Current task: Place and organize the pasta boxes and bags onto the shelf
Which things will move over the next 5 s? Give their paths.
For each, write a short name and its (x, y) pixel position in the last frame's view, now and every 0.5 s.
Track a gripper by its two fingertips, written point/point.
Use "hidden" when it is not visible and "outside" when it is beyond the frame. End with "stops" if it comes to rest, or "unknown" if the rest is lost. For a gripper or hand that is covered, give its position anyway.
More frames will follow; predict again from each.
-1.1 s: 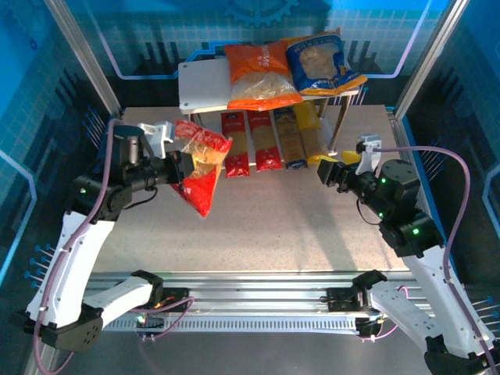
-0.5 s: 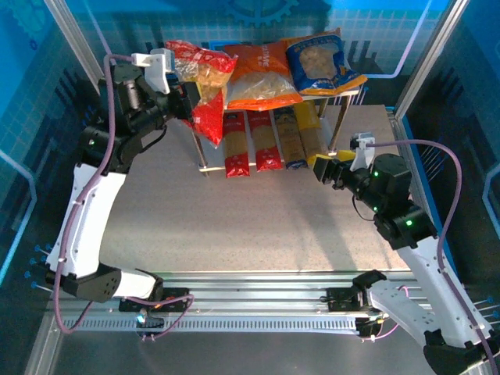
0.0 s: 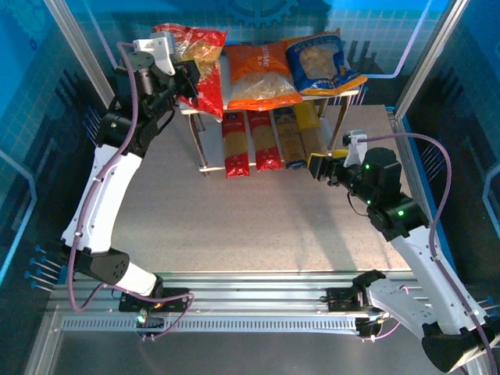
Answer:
robot's left gripper: (192, 62)/(193, 62) (198, 61)/(199, 61) (200, 63)/(201, 62) (196, 65)/(208, 58) (196, 61)/(208, 57) (151, 64)/(152, 64) (156, 85)/(157, 84) (166, 87)/(168, 86) (174, 97)/(177, 95) (156, 99)/(164, 97) (161, 148)/(172, 146)
robot's right gripper: (313, 155)/(333, 153) (313, 154)/(332, 151) (313, 154)/(334, 151) (316, 154)/(338, 150) (317, 154)/(338, 150) (317, 154)/(338, 150) (318, 155)/(340, 151) (318, 155)/(339, 151) (317, 155)/(339, 151) (318, 155)/(340, 151) (324, 155)/(351, 154)

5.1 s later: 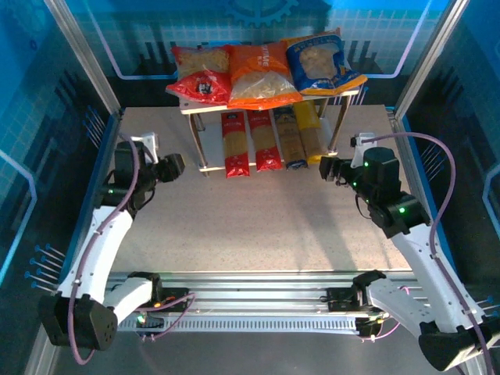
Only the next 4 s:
robot's left gripper: (163, 162)/(179, 159) (151, 189)/(178, 185) (161, 187)/(187, 186) (166, 176)/(192, 178) stops
robot's right gripper: (326, 158)/(353, 158) (335, 167)/(363, 169) (333, 171)/(362, 174) (338, 177)/(367, 180) (331, 175)/(358, 175) stops

